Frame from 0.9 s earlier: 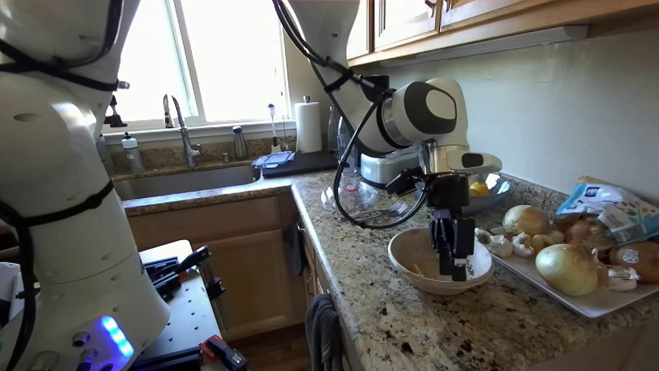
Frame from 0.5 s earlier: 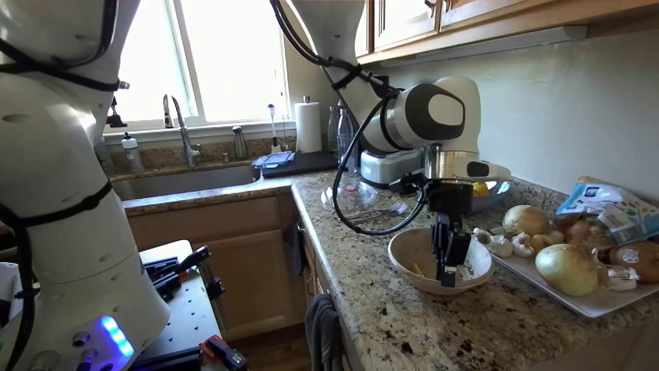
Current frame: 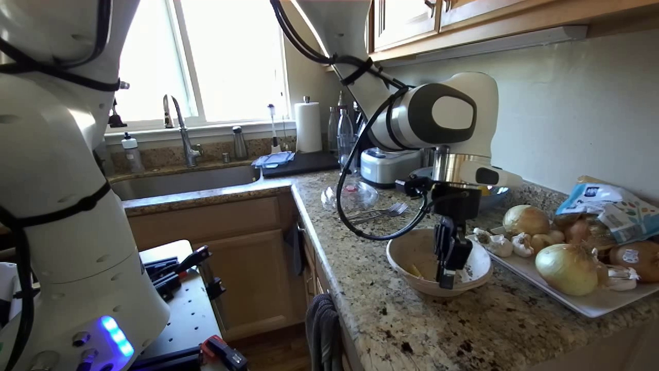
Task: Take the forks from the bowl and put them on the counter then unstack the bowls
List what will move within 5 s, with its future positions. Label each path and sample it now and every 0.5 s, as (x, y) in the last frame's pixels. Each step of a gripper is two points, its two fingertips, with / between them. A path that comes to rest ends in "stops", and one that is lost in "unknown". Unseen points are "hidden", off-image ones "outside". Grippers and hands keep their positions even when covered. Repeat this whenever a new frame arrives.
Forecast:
beige paper bowl with food scraps: (439, 261) (439, 260) (439, 260) (438, 259) (438, 258) (438, 258) (441, 256) (447, 255) (450, 251) (452, 243) (457, 227)
empty beige paper bowl: (440, 265) (440, 265) (440, 265) (439, 263) (439, 262) (439, 262) (442, 260) (449, 266) (450, 265) stops
gripper: (447, 288)/(443, 283) (454, 294)/(444, 276) (451, 292)/(442, 272) (447, 287)/(444, 280) (447, 287)/(444, 281) (447, 284)/(446, 282) (451, 278)/(450, 276) (465, 273)/(463, 271) (465, 265)/(464, 264) (480, 242)/(478, 241) (484, 220)/(482, 218)

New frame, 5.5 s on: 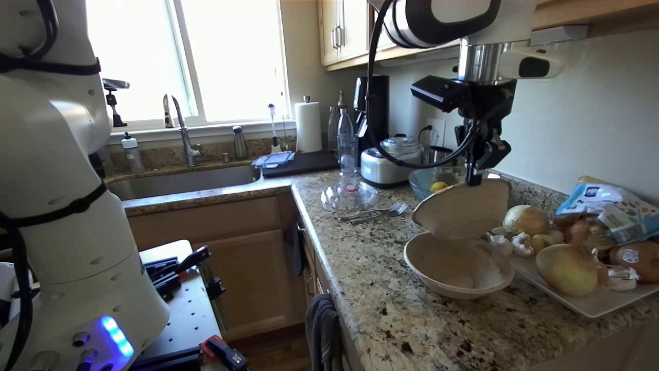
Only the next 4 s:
beige paper bowl with food scraps: (461, 209) (425, 200) (389, 190) (368, 202) (373, 212) (389, 215) (392, 218) (394, 221) (396, 223)
gripper: (475, 185)/(473, 183) (459, 152)/(458, 150) (404, 156)/(403, 154) (384, 187)/(383, 185) (388, 203)/(387, 201) (411, 210)/(410, 208) (419, 218)/(410, 205) (437, 226)/(417, 202) (432, 237)/(420, 215)

